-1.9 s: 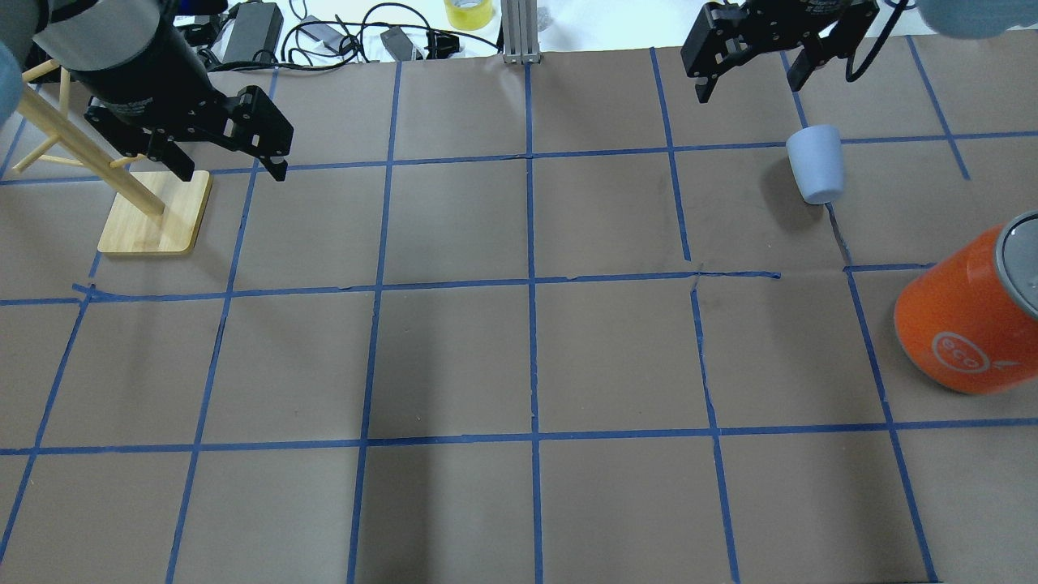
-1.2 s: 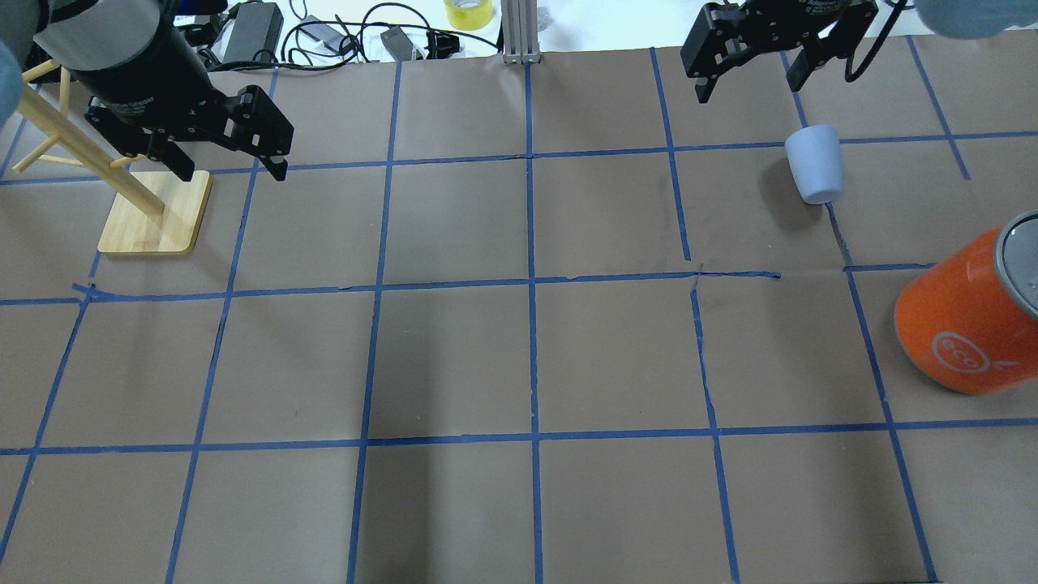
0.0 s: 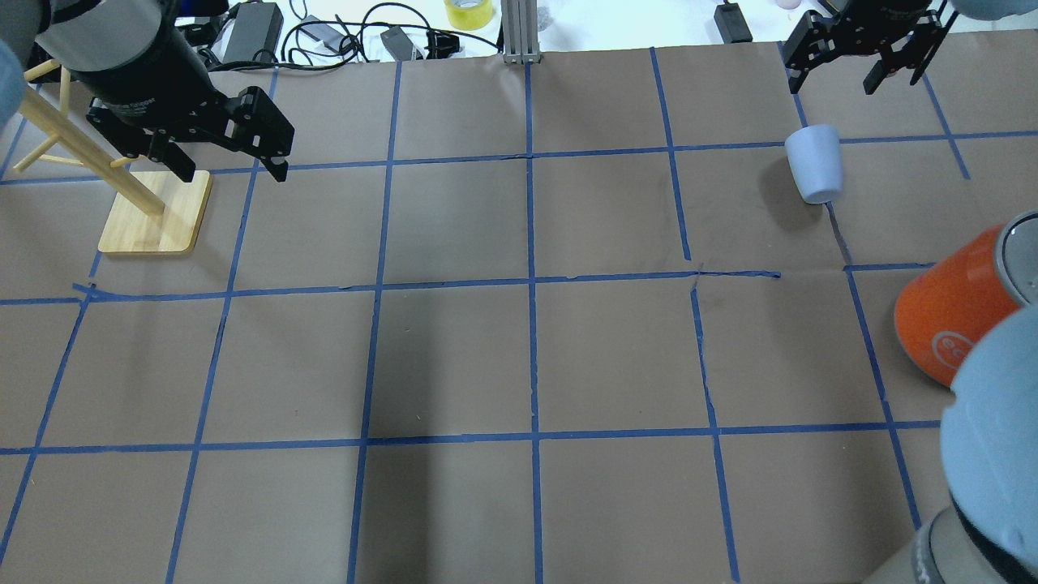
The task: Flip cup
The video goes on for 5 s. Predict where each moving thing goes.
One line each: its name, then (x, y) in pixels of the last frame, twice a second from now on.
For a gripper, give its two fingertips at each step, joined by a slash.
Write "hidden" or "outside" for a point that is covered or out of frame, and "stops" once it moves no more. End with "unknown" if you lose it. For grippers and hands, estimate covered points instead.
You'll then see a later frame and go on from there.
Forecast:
light blue cup: (816, 164) (816, 164) (816, 164) (816, 164) (809, 160) (703, 156) (590, 166) (533, 189) (509, 203) (495, 220) (490, 248)
robot's right gripper: (799, 94)/(867, 95) (805, 136)/(862, 136) (795, 153)/(849, 152) (788, 161)/(839, 161) (782, 155)/(826, 153) (687, 137)/(732, 128) (552, 162)/(598, 152) (501, 197)/(540, 172) (482, 225)/(500, 184) (487, 242)/(481, 199) (489, 272)/(478, 231)

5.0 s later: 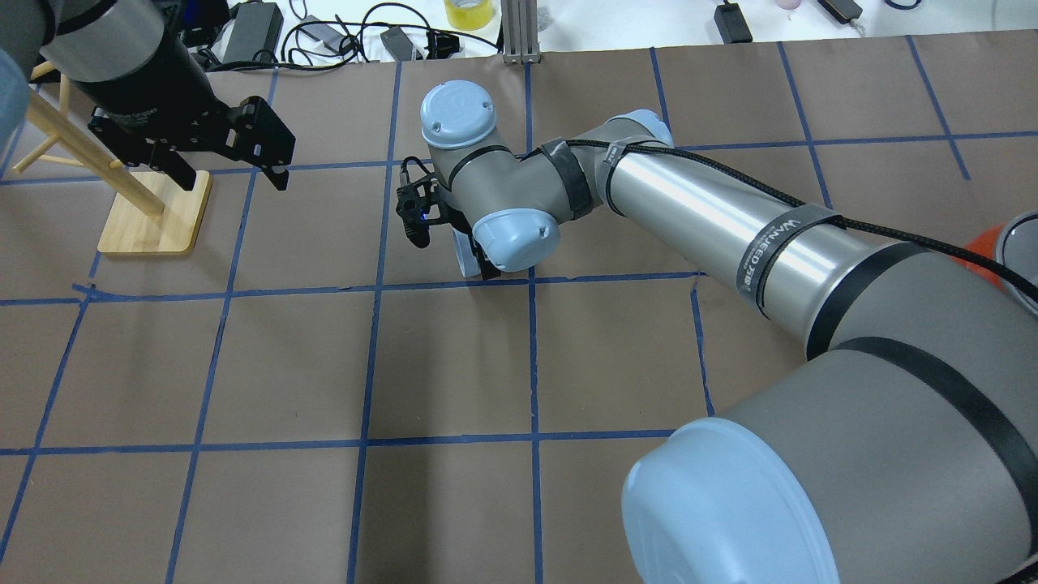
robot's left gripper: (197, 184)/(282, 183) (198, 184)/(282, 183) (200, 185)/(283, 184) (206, 185)/(288, 183) (238, 199)/(311, 186) (339, 209)/(385, 180) (401, 244)/(433, 211) (425, 251)/(449, 217) (445, 255)/(469, 221) (460, 254)/(483, 219) (481, 234)/(488, 220)
robot's right gripper: (488, 271)/(477, 230) (490, 276)/(479, 232) (493, 261)/(481, 209) (560, 227)/(555, 166) (651, 223)/(675, 155) (681, 200)/(747, 155) (678, 168)/(769, 161) stops

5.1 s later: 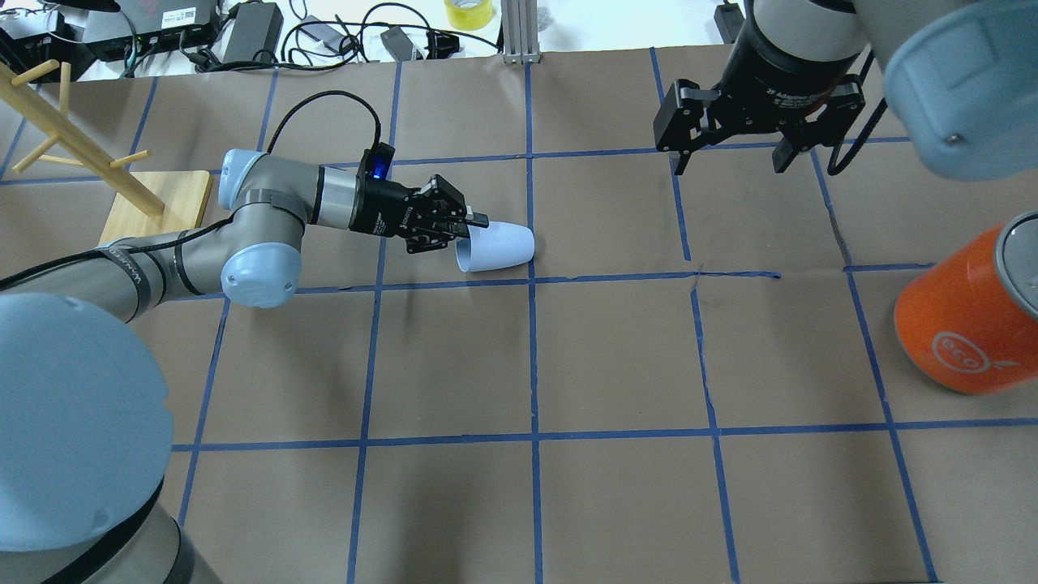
light blue cup: (495, 247) (489, 229) (468, 201) (371, 180) (297, 175) (281, 182) (292, 187) stops
robot's left gripper: (481, 232)/(488, 220) (481, 215)/(482, 213) (458, 175)/(459, 173) (381, 157)/(383, 156) (305, 160)/(307, 159) (290, 174)/(292, 174) (305, 184)/(309, 184) (306, 180)/(336, 181) (277, 168)/(330, 171) (238, 168)/(307, 172) (186, 174)/(269, 181)

